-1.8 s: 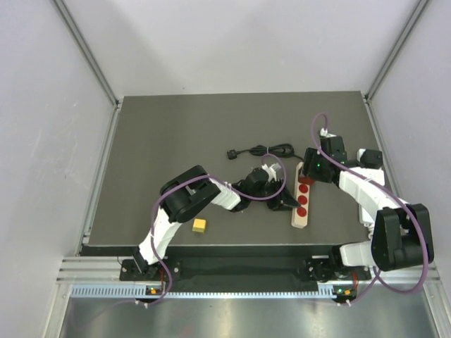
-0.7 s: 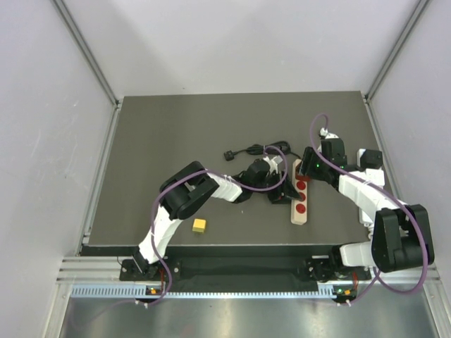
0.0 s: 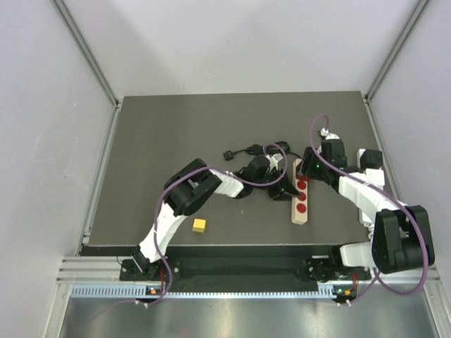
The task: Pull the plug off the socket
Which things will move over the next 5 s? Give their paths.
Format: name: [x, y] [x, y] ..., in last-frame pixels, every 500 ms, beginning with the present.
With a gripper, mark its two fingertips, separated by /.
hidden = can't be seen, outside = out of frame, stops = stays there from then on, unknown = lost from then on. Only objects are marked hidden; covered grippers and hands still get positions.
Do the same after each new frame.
beige power strip with red sockets: [300, 192] [299, 189] [301, 194] [303, 196] [299, 193] [299, 191] [300, 190] [300, 190] [301, 188] [296, 181] [294, 174]
red cube plug: [304, 172] [303, 169] [305, 174] [309, 176] [306, 174] [304, 172] [307, 170] [307, 170] hidden [309, 167] [315, 161]
robot's left gripper: [295, 199]/[300, 196] [294, 196]/[298, 194] [295, 200]/[300, 197] [296, 203]/[300, 200] [293, 201]/[298, 199] [292, 198]/[297, 195] [294, 196]/[299, 194] [294, 196]/[299, 193] [295, 194]/[300, 191] [290, 189]/[295, 186] [288, 180]/[293, 177]
robot's right gripper: [298, 170]/[311, 173] [297, 167]/[310, 170] [298, 171]/[312, 174] [304, 173]/[316, 177] [300, 174]/[313, 177] [298, 171]/[311, 174] [302, 169]/[315, 173] [302, 169]/[314, 173] [299, 166]/[314, 167] [304, 165]/[316, 169] [307, 165]/[320, 169]

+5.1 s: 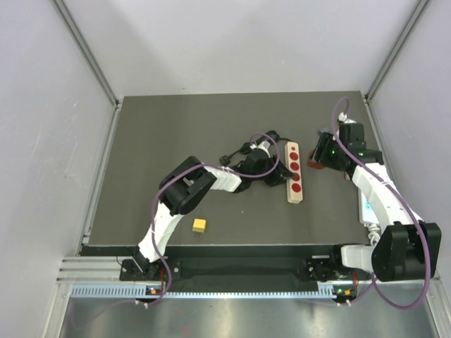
red cube plug: [316, 160] [341, 135] hidden hidden hidden [330, 142] [327, 148] stops
robot's left gripper: [289, 181]/[294, 177] [286, 185]/[294, 181] [281, 189]/[293, 184] [268, 197]/[281, 195] [265, 202]/[277, 200] [265, 202]/[277, 200] [263, 204]/[274, 202] [263, 203]/[275, 202] [265, 218]/[276, 219] [260, 226]/[272, 228] [270, 229]/[281, 234]
robot's right gripper: [312, 158]/[326, 162] [336, 132]/[349, 139] [336, 134]/[348, 141] [335, 137]/[346, 144] [331, 134]/[343, 141] [327, 132]/[343, 140] [323, 134]/[342, 143] [334, 133]/[356, 143] [354, 155]/[374, 169] [377, 180]/[394, 200] [382, 189]/[396, 212]

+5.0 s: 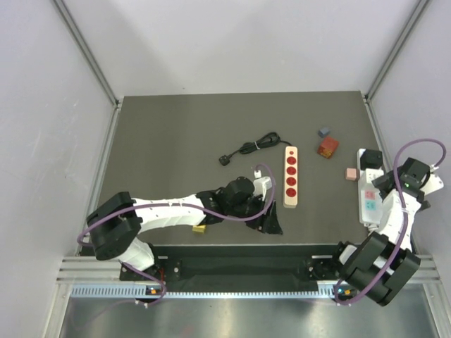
white power strip with pastel sockets: [369, 187] [369, 187] [369, 186] [369, 186] [367, 183] [353, 178] [340, 180] stops
white cube plug: [374, 177] [374, 177] [373, 176] [373, 176] [371, 173] [357, 168] [344, 170] [342, 171] [342, 171] hidden hidden
black cube plug: [371, 159] [371, 159] [371, 158] [371, 158] [369, 155] [357, 151] [348, 153] [344, 154] stops
small pink plug: [351, 174] [351, 174] [350, 173] [350, 173] [347, 170] [335, 165] [324, 165] stops
robot's left gripper: [271, 229]/[282, 233] [271, 215]/[281, 219] [271, 216]/[280, 220] [271, 219]/[280, 221] [273, 218]/[282, 220] [278, 211]/[288, 213] [280, 207]/[290, 209] [293, 189]/[302, 189] [294, 190]/[304, 188] [295, 190]/[304, 188] [299, 187]/[307, 185]
robot's right gripper: [381, 189]/[396, 212] [372, 177]/[391, 197] [363, 170]/[385, 183] [365, 170]/[386, 181] [362, 168]/[382, 177] [353, 161]/[369, 173] [337, 163]/[351, 177] [333, 166]/[349, 175] [333, 174]/[357, 186] [327, 188]/[350, 198] [328, 193]/[348, 202]

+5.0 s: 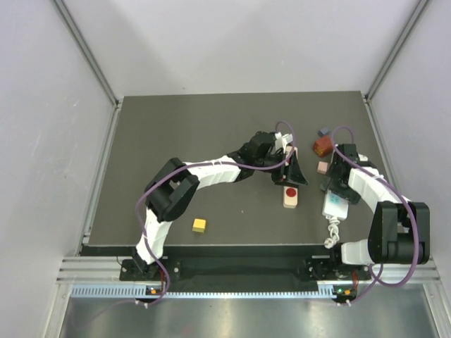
robot's left gripper: [299, 187]/[308, 185] [310, 179]/[318, 175] [309, 173]/[316, 167] [309, 172]/[317, 166] [311, 169]/[320, 163] [312, 168]/[321, 162] [310, 168]/[320, 163] [302, 172]/[310, 168] [324, 196]/[324, 196] [329, 208]/[329, 208] [327, 203]/[327, 203]
robot's right gripper: [328, 193]/[348, 202] [327, 193]/[349, 202] [328, 193]/[348, 202] [324, 194]/[344, 202] [322, 192]/[342, 199] [322, 189]/[340, 197] [329, 191]/[330, 191] [327, 182]/[348, 192] [330, 161]/[351, 170] [327, 167]/[347, 174] [326, 168]/[344, 175]

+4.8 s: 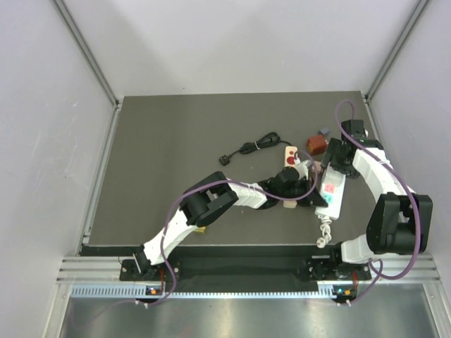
white cube plug: [336, 172] [336, 172] [336, 172] [335, 172] [334, 170] [337, 166] [332, 151] [308, 124] hidden [256, 138] [230, 174]
robot's left gripper: [327, 205]/[327, 205] [327, 201]/[327, 201] [327, 200]/[327, 200] [326, 198]/[326, 198] [327, 198]/[327, 198] [328, 200]/[328, 200] [311, 198]/[311, 198] [280, 208]/[280, 208] [269, 207]/[269, 207] [239, 186]/[239, 186] [201, 177]/[201, 177]
robot's right gripper: [326, 168]/[345, 175] [325, 170]/[342, 176] [325, 172]/[340, 177] [325, 171]/[340, 177] [324, 169]/[340, 173] [333, 162]/[349, 167] [330, 144]/[345, 150] [300, 120]/[313, 125] [293, 120]/[306, 125] [264, 119]/[279, 119] [219, 188]/[234, 182]

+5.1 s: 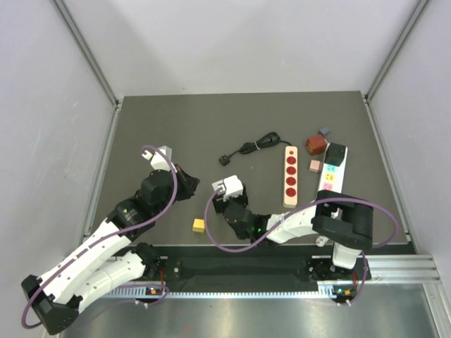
white cube plug: [221, 188] [214, 206] [211, 213] [215, 219] [216, 225] stops
robot's left gripper: [198, 180]/[198, 180] [194, 182]/[194, 182] [193, 182]/[193, 182] [193, 183]/[193, 183] [213, 184]/[213, 184] [279, 190]/[279, 190] [328, 202]/[328, 202] [328, 199]/[328, 199] [328, 197]/[328, 197] stops
robot's right gripper: [216, 193]/[231, 187] [209, 210]/[224, 203] [203, 217]/[217, 210] [202, 215]/[225, 204] [253, 167]/[279, 168] [321, 140]/[346, 152] [323, 140]/[347, 149] [323, 142]/[347, 150] [326, 143]/[348, 150] [327, 148]/[347, 153] [327, 151]/[345, 156]

